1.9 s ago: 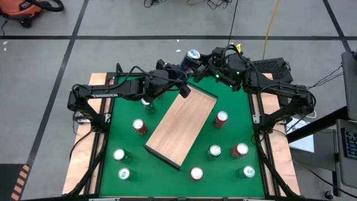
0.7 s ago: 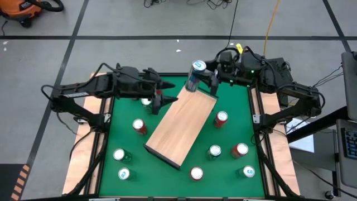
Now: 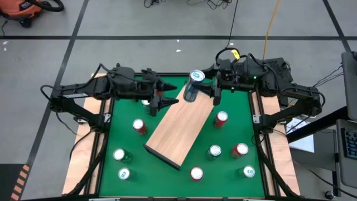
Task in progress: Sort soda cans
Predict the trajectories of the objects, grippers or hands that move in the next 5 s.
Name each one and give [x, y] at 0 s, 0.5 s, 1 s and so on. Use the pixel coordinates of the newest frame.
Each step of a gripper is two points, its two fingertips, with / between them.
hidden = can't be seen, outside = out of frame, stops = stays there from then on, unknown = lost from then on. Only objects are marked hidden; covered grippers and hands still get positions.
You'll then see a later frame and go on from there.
silver and blue soda can: [194, 86] [201, 89] [208, 93] [213, 104] [210, 107] [221, 106] [213, 110] [205, 112] [201, 114] stops
robot's left gripper: [177, 87]/[179, 99] [185, 92]/[186, 104] [182, 95]/[184, 106] [181, 95]/[184, 106] [177, 84]/[184, 91] [175, 81]/[183, 86] [178, 93]/[185, 99] [177, 101]/[183, 110] [177, 100]/[183, 109] [176, 99]/[182, 107] [174, 96]/[181, 104]
robot's right gripper: [192, 83]/[193, 74] [193, 87]/[193, 77] [209, 90]/[209, 81] [207, 105]/[208, 95] [209, 108]/[209, 97] [222, 110]/[220, 99] [211, 113]/[210, 103] [200, 115]/[199, 104] [199, 117]/[197, 107] [197, 115]/[195, 106] [196, 116]/[194, 107]

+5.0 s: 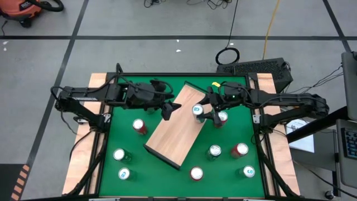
robot's left gripper: [174, 96]/[181, 104] [174, 96]/[181, 104] [174, 96]/[181, 104] [174, 96]/[181, 104] [177, 98]/[184, 106] [183, 105]/[188, 114] [188, 107]/[189, 112] [192, 107]/[194, 112] [194, 107]/[195, 112] [191, 100]/[193, 105] [184, 95]/[187, 99]
robot's right gripper: [196, 116]/[194, 107] [195, 116]/[193, 107] [195, 117]/[193, 107] [196, 118]/[194, 106] [203, 116]/[201, 104] [222, 120]/[220, 109] [228, 122]/[227, 113] [228, 122]/[227, 113] [228, 122]/[227, 113] [228, 118]/[229, 109] [223, 121]/[224, 109]

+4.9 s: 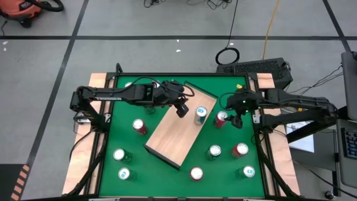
red Fanta can: [220, 119] [220, 119] [219, 119] [223, 122] [228, 116] [229, 102] [220, 94] [208, 96] [201, 103] [198, 105] [197, 106]
robot's left gripper: [185, 95]/[188, 99] [184, 94]/[187, 98] [182, 95]/[185, 99] [182, 95]/[185, 99] [183, 89]/[186, 93] [193, 85]/[196, 90] [197, 84]/[198, 89] [197, 91]/[198, 95] [196, 102]/[194, 108] [195, 108]/[191, 113] [193, 108]/[188, 111]
robot's right gripper: [224, 119]/[225, 109] [220, 123]/[221, 111] [218, 124]/[219, 114] [222, 124]/[223, 114] [230, 121]/[229, 111] [237, 107]/[234, 94] [228, 96]/[225, 81] [214, 102]/[209, 87] [209, 104]/[203, 89] [207, 105]/[200, 90] [206, 105]/[200, 91]

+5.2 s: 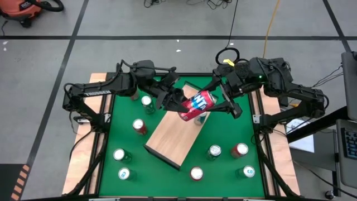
red Fanta can: [196, 106] [194, 105] [198, 89] [195, 65] [190, 60] [192, 64] [195, 66] [204, 69] [216, 78] [229, 93] [222, 92]
robot's left gripper: [193, 110]/[188, 114] [192, 111]/[188, 114] [197, 95]/[194, 100] [189, 61]/[196, 70] [184, 59]/[194, 68] [186, 62]/[195, 72] [187, 63]/[196, 74] [186, 65]/[198, 77] [197, 79]/[203, 89] [199, 83]/[203, 93] [198, 82]/[202, 91]
robot's right gripper: [204, 105]/[198, 91] [202, 106]/[196, 91] [203, 96]/[198, 85] [205, 69]/[207, 64] [196, 61]/[203, 56] [193, 60]/[198, 58] [192, 60]/[197, 58] [198, 62]/[202, 59] [216, 77]/[218, 68] [227, 97]/[227, 85] [221, 95]/[220, 83]

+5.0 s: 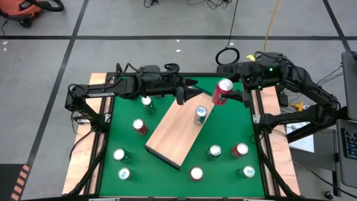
red Fanta can: [222, 92] [216, 89] [210, 87] [210, 87] [204, 77] [202, 75] [200, 73] [213, 75] [219, 87] [213, 96] [210, 98]
robot's left gripper: [198, 82]/[202, 91] [201, 81]/[207, 95] [206, 87]/[212, 101] [206, 87]/[211, 98] [198, 77]/[206, 86] [194, 74]/[203, 82] [194, 73]/[203, 82] [198, 80]/[208, 91] [190, 79]/[200, 90] stops
robot's right gripper: [221, 95]/[220, 83] [219, 91]/[217, 79] [210, 88]/[209, 77] [210, 88]/[208, 77] [208, 78]/[211, 68] [198, 74]/[202, 64] [198, 73]/[201, 65] [211, 76]/[215, 67] [217, 87]/[220, 79] [210, 98]/[213, 89] [206, 101]/[209, 92]

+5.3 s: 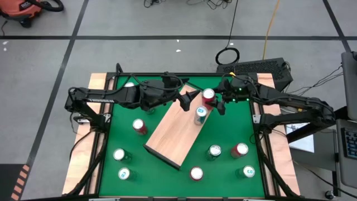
robot's left gripper: [189, 78]/[200, 90] [189, 80]/[199, 91] [188, 80]/[199, 91] [188, 80]/[199, 91] [187, 80]/[198, 90] [171, 79]/[183, 86] [155, 75]/[167, 81] [142, 91]/[153, 99] [135, 105]/[144, 115] [127, 115]/[138, 123] [132, 111]/[143, 119]
robot's right gripper: [205, 102]/[208, 92] [204, 102]/[207, 92] [205, 104]/[208, 93] [205, 104]/[208, 93] [211, 100]/[213, 89] [222, 80]/[226, 69] [222, 81]/[227, 72] [222, 84]/[228, 78] [222, 85]/[228, 79] stops

